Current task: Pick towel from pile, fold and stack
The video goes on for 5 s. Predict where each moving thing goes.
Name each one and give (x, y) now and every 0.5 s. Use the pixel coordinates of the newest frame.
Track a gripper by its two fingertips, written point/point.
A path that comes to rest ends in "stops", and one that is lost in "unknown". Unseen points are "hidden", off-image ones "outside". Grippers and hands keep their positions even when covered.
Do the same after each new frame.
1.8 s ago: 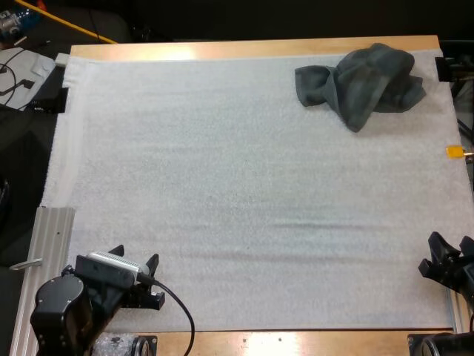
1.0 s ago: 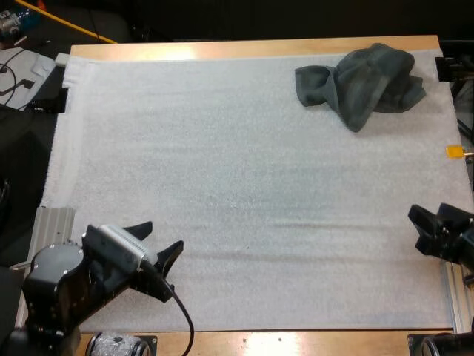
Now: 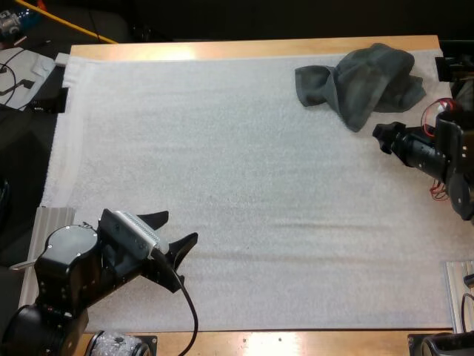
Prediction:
dark gray towel: (345, 89) (345, 89) (345, 89) (344, 88) (346, 85) (363, 125) (329, 193) (274, 228) (253, 212) (252, 206) (250, 201)
right gripper: (374, 131)/(393, 125) (363, 105)/(379, 102) (354, 85)/(366, 83) (349, 83)/(354, 80) (353, 63)/(357, 60) (378, 76)/(382, 71) (345, 154)/(348, 149) (287, 195)/(290, 191) (237, 170)/(240, 165) (255, 181)/(264, 171) (265, 199)/(279, 183)

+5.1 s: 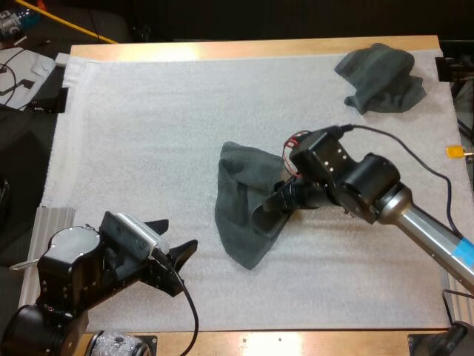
dark gray towel: (250, 201) (250, 201) (250, 201) (250, 201) (250, 201) (250, 201) (250, 201) (250, 201) (255, 197) (262, 191) (274, 188)
left gripper: (167, 222)/(197, 243) (167, 240)/(195, 259) (166, 243)/(194, 262) (167, 244)/(195, 263) stops
right gripper: (262, 206)/(277, 188) (257, 227)/(270, 230) (248, 225)/(261, 229) (247, 222)/(252, 224) (255, 217)/(261, 219) (265, 222)/(276, 220) (264, 225)/(277, 225) (257, 226)/(270, 229) (258, 223)/(269, 224) (264, 217)/(271, 215) (278, 212)/(281, 208)

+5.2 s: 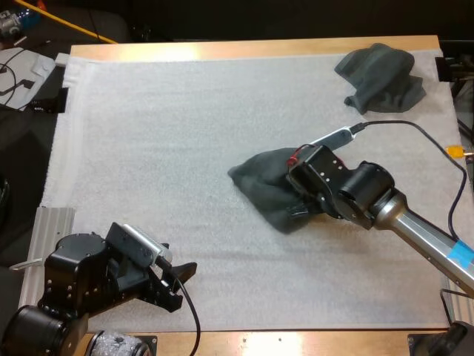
dark gray towel: (283, 188) (295, 199) (301, 204) (302, 202) (302, 202) (302, 203) (302, 204) (310, 175) (298, 206) (277, 221) (272, 223)
right gripper: (287, 212)/(290, 208) (302, 226)/(305, 221) (304, 237)/(313, 217) (310, 242)/(321, 225) (317, 244)/(332, 245) (315, 240)/(323, 244) (313, 240)/(317, 242) (313, 188)/(315, 185) (284, 234)/(287, 232) (236, 250)/(238, 250) (213, 242)/(217, 241)

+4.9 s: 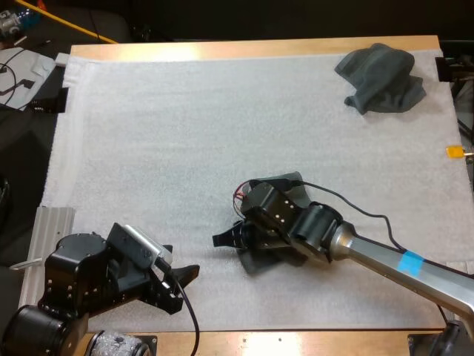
left gripper: (172, 248)/(199, 268) (172, 248)/(199, 268) (172, 248)/(199, 268) (173, 253)/(200, 272) (174, 257)/(201, 275) stops
right gripper: (213, 240)/(216, 242) (213, 248)/(224, 239) (248, 252)/(253, 236) (264, 261)/(276, 254) (261, 271)/(278, 267) (257, 270)/(269, 266) (259, 264)/(263, 258) (266, 256)/(270, 250) (271, 253)/(278, 243) (269, 264)/(280, 249) (263, 267)/(276, 255)

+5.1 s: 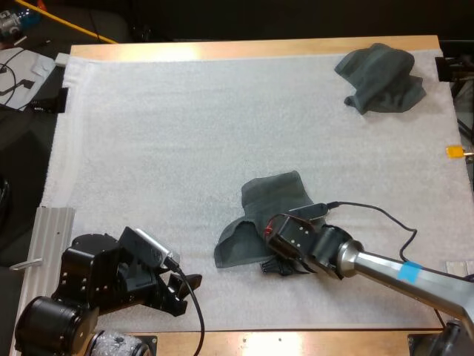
dark gray towel: (270, 224) (273, 223) (297, 237) (311, 251) stops
right gripper: (261, 268)/(276, 256) (261, 265)/(264, 259) (287, 273)/(290, 267) (307, 295)/(310, 283) (321, 271)/(330, 252) (321, 240)/(336, 233) (316, 240)/(331, 236) (313, 239)/(328, 237) (314, 237)/(329, 233) (315, 234)/(329, 229) (313, 231)/(327, 226)

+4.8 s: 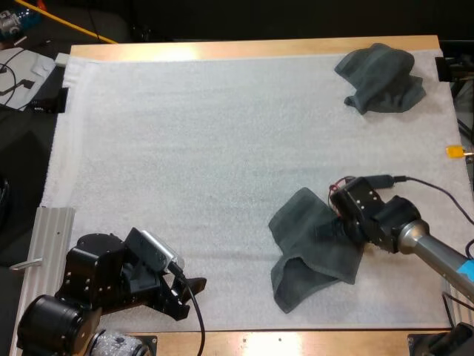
dark gray towel: (313, 251) (313, 251) (313, 251) (313, 251) (313, 250) (316, 236) (321, 215) (321, 210) stops
right gripper: (315, 233)/(330, 226) (308, 228)/(324, 227) (303, 222)/(319, 225) (301, 218)/(314, 221) (301, 218)/(307, 220) (300, 201)/(303, 201) (303, 174)/(310, 171) (305, 179)/(320, 170) (292, 210)/(308, 203) (278, 236)/(294, 234) (267, 244)/(278, 248)

